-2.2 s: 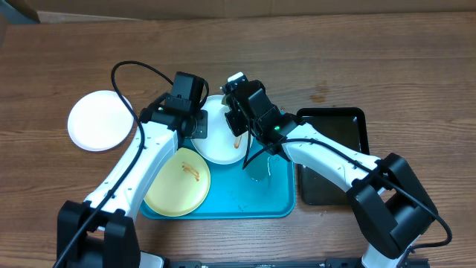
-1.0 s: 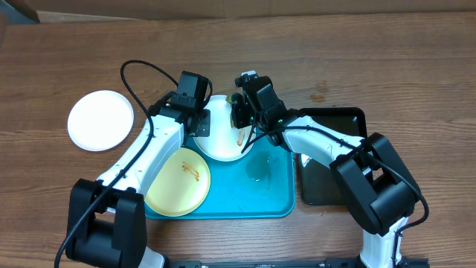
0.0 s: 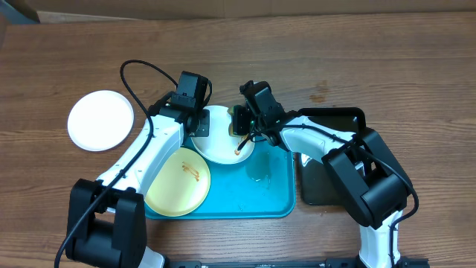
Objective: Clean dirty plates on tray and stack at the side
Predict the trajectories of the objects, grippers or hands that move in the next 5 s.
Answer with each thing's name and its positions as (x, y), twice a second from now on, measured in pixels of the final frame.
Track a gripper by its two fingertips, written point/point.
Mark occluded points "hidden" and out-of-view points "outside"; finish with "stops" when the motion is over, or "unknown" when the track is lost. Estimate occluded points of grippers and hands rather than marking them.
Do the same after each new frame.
white plate: (222, 135) (222, 125) (223, 121) stops
green and yellow sponge: (236, 121) (232, 115) (244, 118) (241, 124) (237, 129) (216, 115) (221, 116) (226, 117) (226, 124) (226, 130) (229, 128)
robot's right gripper: (235, 119)/(236, 119) (229, 116)/(229, 116) (244, 114)/(244, 114) (242, 116)/(242, 116) (236, 123)/(237, 124) (212, 110)/(212, 110) (224, 123)/(224, 123) (223, 113)/(223, 113) (222, 123)/(222, 123) (225, 129)/(225, 129) (231, 124)/(231, 123)

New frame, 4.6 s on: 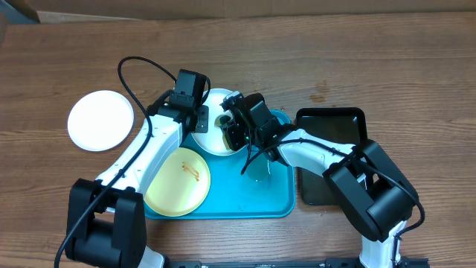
white plate: (221, 122) (220, 120) (222, 120) (222, 122) (222, 124) (222, 124) (222, 124) (222, 126) (221, 125) (232, 120) (282, 130)
green and yellow sponge: (226, 132) (230, 127) (234, 118) (231, 112) (228, 109) (293, 130) (321, 146) (323, 153) (325, 155) (325, 154) hidden
robot's left gripper: (190, 118)/(190, 118) (190, 118)/(190, 118) (190, 118)/(190, 118) (190, 118)/(190, 118) (190, 118)/(190, 118) (190, 118)/(190, 118) (190, 118)/(190, 118) (190, 120)/(190, 120) (190, 119)/(190, 119) (196, 110)/(196, 110) (251, 114)/(251, 115)
robot's right gripper: (225, 128)/(225, 128) (232, 122)/(232, 122) (236, 112)/(236, 112) (230, 104)/(230, 103) (227, 102)/(227, 102) (305, 124)/(305, 124) (310, 145)/(330, 144) (318, 162)/(332, 162) (322, 158)/(339, 159) (325, 148)/(351, 151) (377, 114)/(409, 133)

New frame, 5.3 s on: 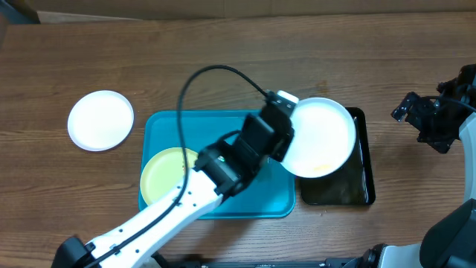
white plate: (318, 138) (339, 149) (355, 152) (358, 145) (321, 139) (234, 126) (146, 114) (109, 111) (105, 115) (101, 118) (99, 120)
robot's left gripper: (282, 121)/(282, 121) (311, 133)/(311, 133) (331, 140)/(331, 140) (336, 128)/(337, 129) (337, 129)/(337, 129) (279, 97)/(279, 97) (123, 109)/(123, 109) (77, 141)/(77, 141) (97, 139)/(103, 122) (158, 163)/(166, 156) (147, 206)/(160, 196)

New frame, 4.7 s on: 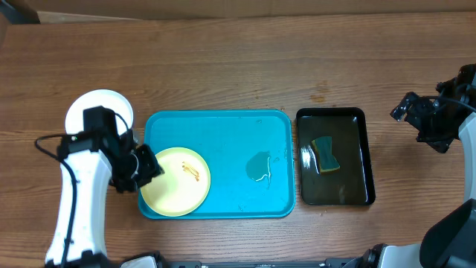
yellow plate: (176, 182) (176, 182) (176, 182) (176, 182) (176, 182) (176, 182) (184, 173) (198, 159) (201, 156) (201, 155) (204, 150)
robot's left gripper: (153, 178)/(163, 171) (146, 209)/(158, 199) (144, 199)/(153, 192) (148, 202)/(159, 194) (143, 197)/(153, 190) (142, 202)/(155, 192) (155, 197)/(157, 195) (172, 163)/(173, 163) (164, 151)/(173, 147) (167, 175)/(176, 171) (174, 162)/(174, 162)

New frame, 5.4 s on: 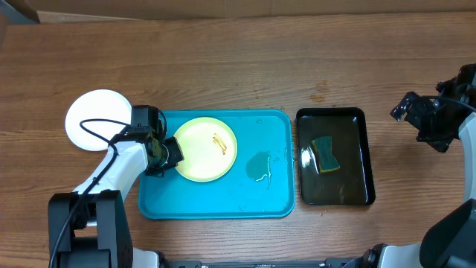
robot's right gripper: (391, 113)/(422, 136) (351, 128)/(377, 145) (318, 161)/(347, 164) (318, 162)/(334, 165) (320, 166)/(329, 168) (311, 152)/(337, 156) (314, 152)/(330, 154) (306, 153)/(332, 158) (312, 161)/(325, 163) (310, 166)/(335, 171) (313, 170)/(334, 174)

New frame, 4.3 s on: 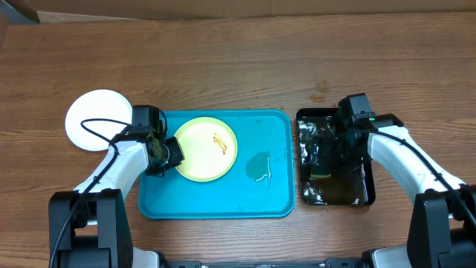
green and yellow sponge: (321, 161) (321, 162) (322, 163) (326, 163) (335, 162) (338, 157) (338, 153) (334, 154) (303, 136) (272, 125) (242, 137)
robot's left gripper: (172, 162)/(178, 159) (172, 162)/(178, 159) (172, 162)/(178, 159) (172, 162)/(178, 159) (170, 162)/(180, 158) (175, 160)/(175, 160) (177, 159)/(177, 159) (180, 159)/(180, 158) (182, 159)/(182, 159) stops
robot's right gripper: (309, 162)/(335, 166) (319, 174)/(326, 175) (313, 160)/(334, 163) (323, 166)/(324, 166) (336, 156)/(336, 156) (336, 151)/(336, 151) (338, 147)/(338, 147) (338, 149)/(338, 149) (336, 144)/(336, 144) (251, 121)/(251, 121) (233, 132)/(233, 132)

